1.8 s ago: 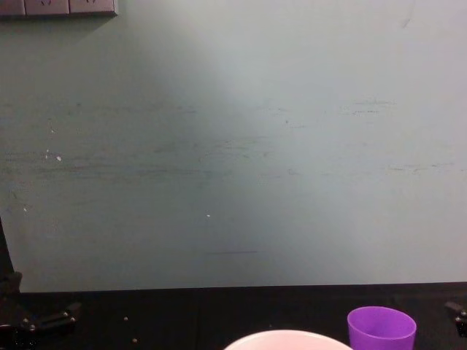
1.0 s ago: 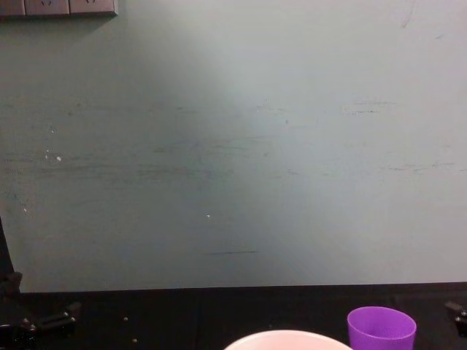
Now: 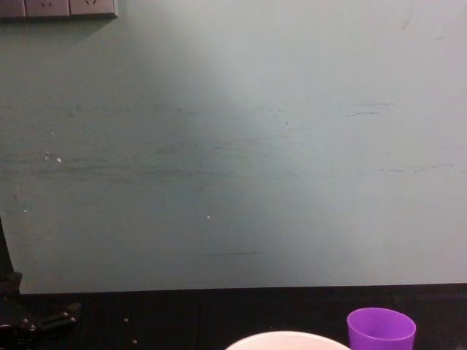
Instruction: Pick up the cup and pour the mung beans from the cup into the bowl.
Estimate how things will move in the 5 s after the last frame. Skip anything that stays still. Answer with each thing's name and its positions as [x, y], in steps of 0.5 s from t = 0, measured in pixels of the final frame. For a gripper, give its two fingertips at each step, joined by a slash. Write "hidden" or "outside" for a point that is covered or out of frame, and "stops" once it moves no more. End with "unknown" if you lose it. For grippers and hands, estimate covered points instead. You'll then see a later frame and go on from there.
purple plastic cup: [382, 337] [382, 337] [382, 337] [382, 337] [382, 336] [389, 325] [408, 290] [454, 214] [457, 203] stops
right gripper: outside [431, 330]/[466, 308] [377, 344]/[426, 321] [350, 347]/[405, 323] [348, 344]/[400, 322] [356, 326]/[409, 306] [377, 283]/[433, 266] [431, 197]/[466, 189] [436, 184]/[466, 178] stops

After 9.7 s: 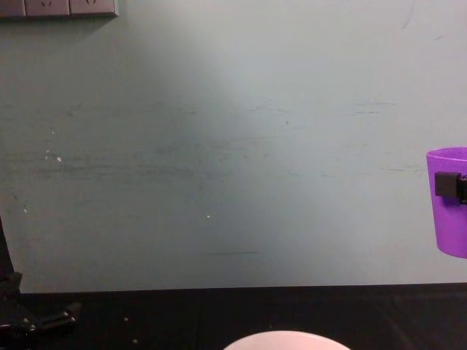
purple plastic cup: [457, 203] [457, 203] [457, 203] [451, 209] [421, 240] [392, 271] [371, 282] [360, 293] [358, 295] [350, 303] [350, 295]
mung beans: hidden hidden hidden hidden hidden hidden [385, 291] hidden [365, 303] [347, 320] [339, 320]
right gripper: [436, 184]/[466, 178] [436, 184]/[466, 178] [436, 184]/[466, 178] [430, 193]/[461, 183] [398, 241]/[430, 210] [367, 288]/[398, 237] [350, 312]/[363, 243] [343, 322]/[341, 255] [351, 326]/[335, 256] [350, 331]/[325, 268] [348, 329]/[319, 266]

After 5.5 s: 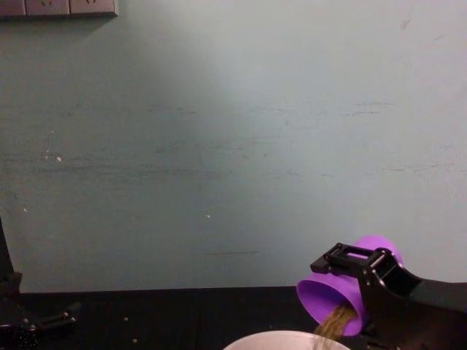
purple plastic cup: [350, 285] [365, 274] [381, 262] [412, 262] [439, 287] [438, 322] [428, 334] [424, 338] [426, 340] stops
right gripper: [348, 328]/[312, 267] [360, 311]/[336, 246] [372, 294]/[360, 226] [391, 284]/[413, 233] [408, 296]/[460, 268] [407, 327]/[461, 307] [394, 342]/[448, 322] [391, 338]/[446, 316] [399, 314]/[452, 291] [406, 289]/[459, 267] outside

